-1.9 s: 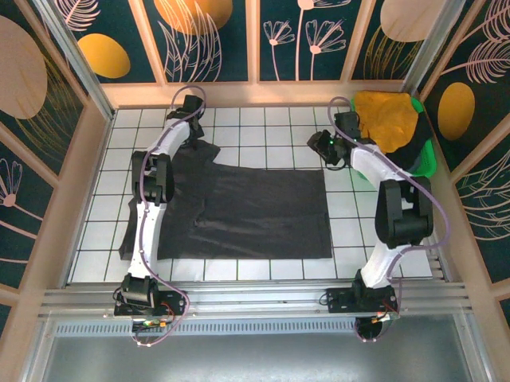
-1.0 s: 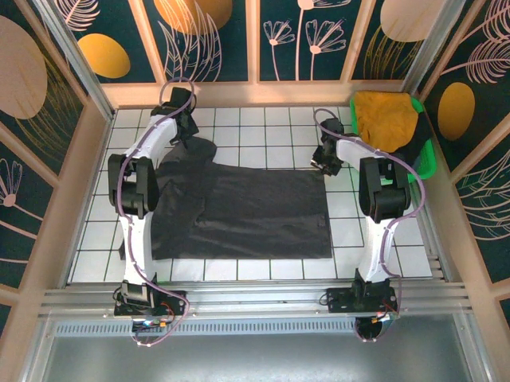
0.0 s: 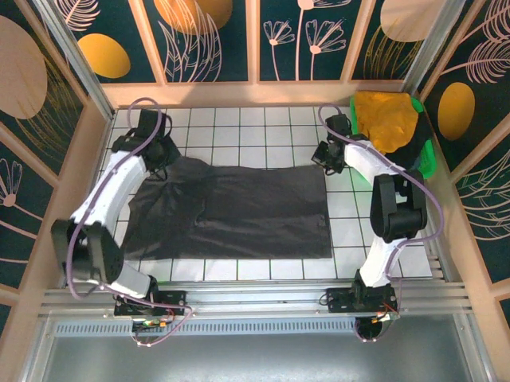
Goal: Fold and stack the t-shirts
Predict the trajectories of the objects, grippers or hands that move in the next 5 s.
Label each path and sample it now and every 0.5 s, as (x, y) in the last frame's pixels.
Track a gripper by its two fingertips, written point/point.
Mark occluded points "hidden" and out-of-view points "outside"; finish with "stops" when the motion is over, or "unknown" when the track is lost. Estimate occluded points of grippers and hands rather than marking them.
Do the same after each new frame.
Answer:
dark grey t-shirt: (224, 209) (226, 219) (226, 226) (226, 227) (226, 228) (226, 228) (226, 230) (240, 213) (248, 189) stops
robot's left gripper: (168, 157)/(168, 157) (148, 209)/(148, 209) (140, 231)/(140, 231) (135, 239)/(135, 239) (141, 243)/(141, 243) (142, 235)/(147, 225) (156, 213)/(161, 205) (153, 203)/(158, 197) (156, 167)/(164, 160) (200, 186)/(210, 181) (213, 192)/(218, 189)
robot's right gripper: (322, 162)/(322, 162) (326, 188)/(326, 188) (327, 201)/(328, 201) (329, 209)/(329, 209) (328, 214)/(331, 215) (320, 199)/(324, 201) (310, 219)/(313, 221) (317, 199)/(324, 203) (311, 151)/(323, 156) (269, 159)/(280, 164) (268, 157)/(279, 163)

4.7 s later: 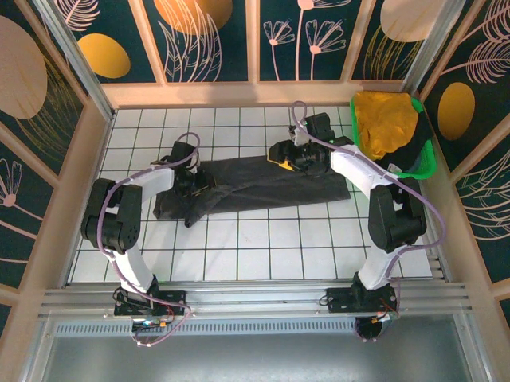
dark grey t-shirt: (249, 185) (248, 186) (248, 186) (248, 186) (248, 186) (249, 184) (249, 184) (254, 180) (260, 176) (266, 175) (268, 184)
robot's left gripper: (203, 190)/(212, 186) (229, 203)/(234, 202) (211, 200)/(219, 197) (177, 202)/(184, 196) (182, 200)/(182, 200) (180, 172)/(180, 172) (177, 173)/(177, 173) (165, 174)/(173, 167) (198, 192)/(203, 186) (231, 132)/(236, 125) (260, 129)/(267, 120)
robot's right gripper: (269, 158)/(279, 163) (268, 157)/(279, 163) (268, 157)/(278, 163) (255, 164)/(265, 168) (255, 163)/(265, 167) (258, 161)/(267, 166) (260, 166)/(269, 171) (306, 157)/(308, 159) (322, 167)/(324, 168) (299, 214)/(303, 215) (269, 227)/(280, 231)

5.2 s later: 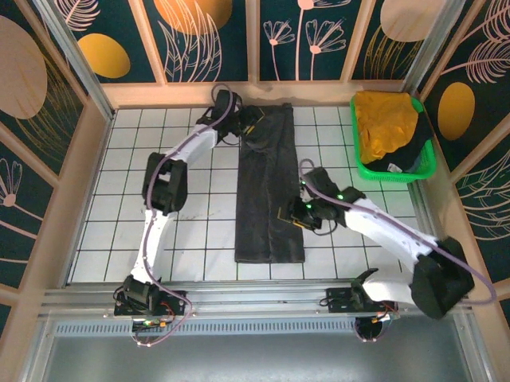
dark grey t-shirt: (269, 185) (269, 185) (269, 186) (269, 186) (268, 175) (268, 161) (268, 156) (267, 153) (267, 149) (266, 152) (264, 165)
robot's left gripper: (253, 126)/(261, 116) (225, 212)/(236, 207) (228, 260)/(242, 257) (243, 260)/(243, 260) (248, 244)/(248, 244) (246, 170)/(246, 170) (235, 165)/(245, 156) (234, 207)/(241, 197) (245, 196)/(247, 194) (247, 153)/(247, 153) (237, 204)/(237, 204)
robot's right gripper: (282, 217)/(294, 222) (296, 251)/(308, 255) (296, 257)/(296, 257) (297, 259)/(297, 259) (297, 240)/(297, 240) (292, 172)/(293, 172) (292, 151)/(304, 158) (299, 192)/(310, 200) (295, 197)/(298, 200) (298, 150)/(299, 150) (298, 197)/(298, 197)

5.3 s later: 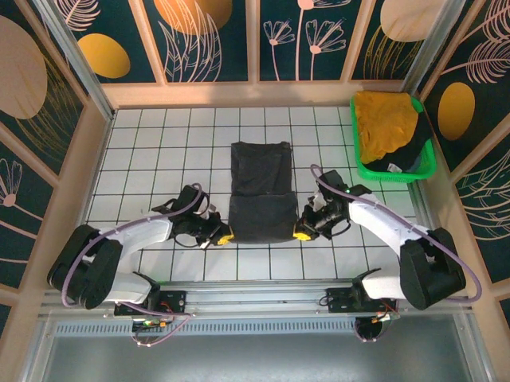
dark grey t-shirt: (262, 193) (261, 169) (261, 158) (261, 158) (261, 158) (248, 153) (172, 137) (149, 134) stops
robot's left gripper: (232, 238)/(232, 238) (234, 167)/(234, 167) (233, 138)/(237, 131) (239, 168)/(246, 156) (273, 188)/(278, 172) (273, 175)/(274, 174) (183, 151)/(183, 150) (161, 154)/(162, 153) (147, 152)/(163, 133) (120, 185)/(144, 167) (126, 176)/(152, 165)
robot's right gripper: (296, 236)/(296, 236) (293, 167)/(293, 168) (285, 128)/(292, 134) (298, 131)/(308, 140) (303, 153)/(311, 164) (308, 151)/(315, 162) (306, 149)/(312, 160) (296, 150)/(303, 160) (300, 122)/(310, 139) (349, 148)/(373, 161) (349, 167)/(375, 174)

